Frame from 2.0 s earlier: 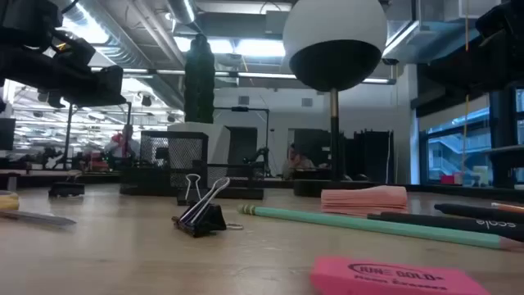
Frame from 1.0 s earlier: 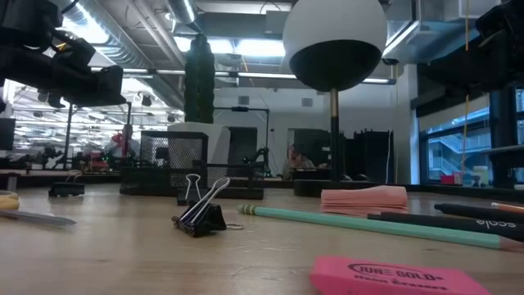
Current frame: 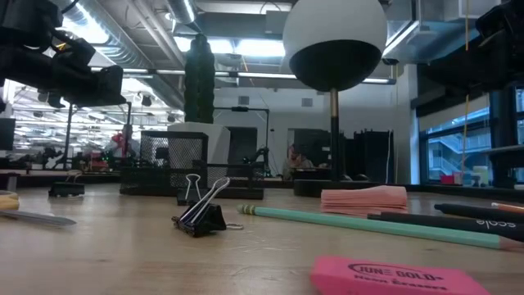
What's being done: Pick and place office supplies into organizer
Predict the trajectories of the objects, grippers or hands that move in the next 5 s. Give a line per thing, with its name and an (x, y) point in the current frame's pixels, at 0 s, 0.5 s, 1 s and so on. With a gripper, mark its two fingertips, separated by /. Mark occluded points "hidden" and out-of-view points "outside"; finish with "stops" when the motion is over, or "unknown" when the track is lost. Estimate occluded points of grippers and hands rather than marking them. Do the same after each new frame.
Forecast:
robot's left gripper: (119, 101)/(122, 101) (119, 101)/(122, 100) (119, 101)/(122, 100) (119, 101)/(122, 100) (119, 101)/(122, 100) (119, 101)/(122, 100) (119, 101)/(122, 100) (147, 83)/(148, 81) (156, 53)/(150, 52) (168, 61)/(160, 64) (108, 114)/(98, 118)
robot's right gripper: (428, 65)/(419, 71) (428, 65)/(419, 71) (428, 65)/(419, 71) (428, 65)/(419, 71) (428, 54)/(418, 61) (427, 55)/(418, 63) (427, 55)/(418, 63) (423, 59)/(415, 66) (419, 62)/(413, 71) (419, 62)/(413, 71) (419, 68)/(413, 76)

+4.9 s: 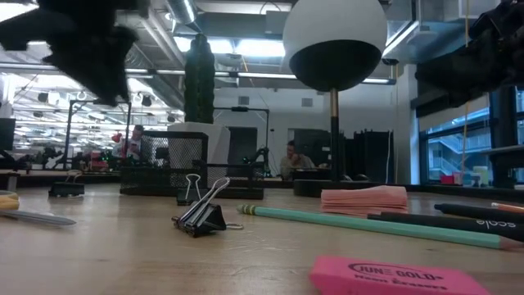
black binder clip: (66, 188) (66, 188) (66, 188) (66, 188) (66, 188) (66, 188) (65, 188) (78, 177) (113, 151) (142, 133) (153, 145)
robot's left gripper: (125, 103)/(114, 108) (77, 143)/(70, 149) (66, 165)/(60, 175) (76, 165)/(72, 175) (74, 171)/(71, 181) (77, 176)/(74, 184) (72, 185)/(69, 192) (69, 185)/(69, 186) (94, 144)/(94, 144) (157, 130)/(157, 130) (167, 137)/(167, 137)

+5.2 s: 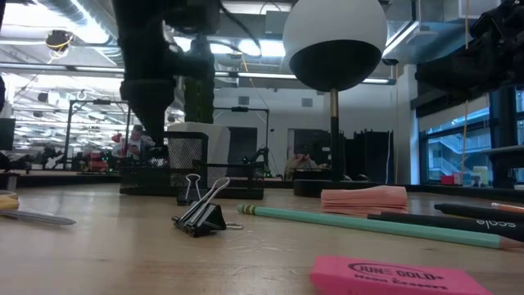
black binder clip: (157, 150) (150, 165) (146, 176) (145, 178) stops
black binder clip: (192, 194) (192, 194) (192, 194) (192, 194) (192, 194) (192, 194) (192, 194) (192, 194) (192, 194) (193, 193) (188, 164)
robot's left gripper: (159, 144)/(159, 144) (151, 160)/(151, 160) (149, 161)/(148, 164) (177, 141)/(176, 143) (204, 127)/(200, 120) (197, 146)/(197, 138) (204, 160)/(205, 154) (195, 185)/(195, 183) (194, 185)/(194, 184) (195, 184)/(195, 183) (193, 159)/(193, 159)

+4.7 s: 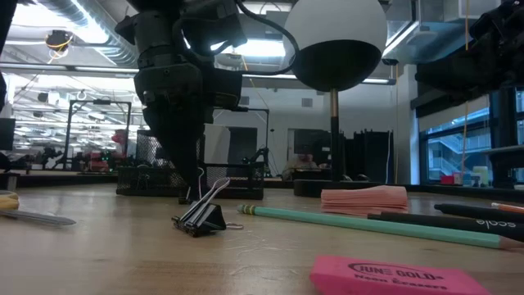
black binder clip: (193, 192) (184, 146) (153, 167) (146, 171) (138, 175) (134, 179) stops
robot's left gripper: (195, 183)/(195, 183) (182, 139)/(182, 139) (154, 153)/(154, 153) (142, 156)/(142, 156) (130, 165)/(129, 165) (132, 157)/(130, 162) (139, 143)/(136, 147) (222, 72)/(214, 58) (245, 126)/(228, 102) (248, 174)/(231, 156) (232, 212)/(214, 199)

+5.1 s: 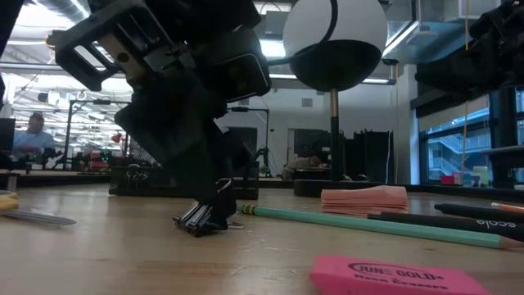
black binder clip: (204, 216) (205, 210) (191, 149) (152, 149) (139, 156) (140, 157) (145, 163) (150, 171) (156, 179) stops
robot's left gripper: (233, 209)/(217, 197) (230, 200)/(227, 198) (207, 135)/(207, 135) (158, 144)/(158, 144) (149, 154)/(149, 154) (153, 151)/(153, 151) (148, 167)/(148, 167) (152, 162)/(152, 165) (162, 128)/(161, 131) (106, 132)/(87, 130) outside

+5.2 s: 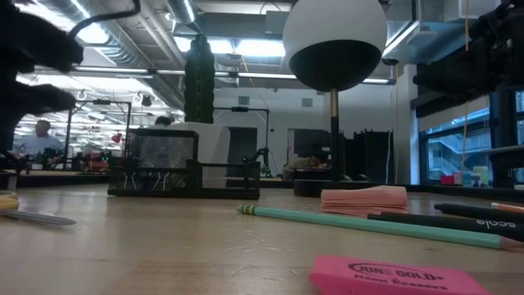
yellow-handled scissors: (15, 210) (20, 210) (30, 200) (53, 175) (122, 88) (154, 75) (174, 84) (165, 75) (156, 89) (159, 101) (162, 111)
robot's left gripper: outside outside outside outside (100, 94)/(92, 97) (142, 70)/(136, 74) (157, 69)/(152, 73) (149, 62)/(144, 66) (143, 72)/(138, 76) (149, 79)/(144, 83) (154, 90)/(148, 94)

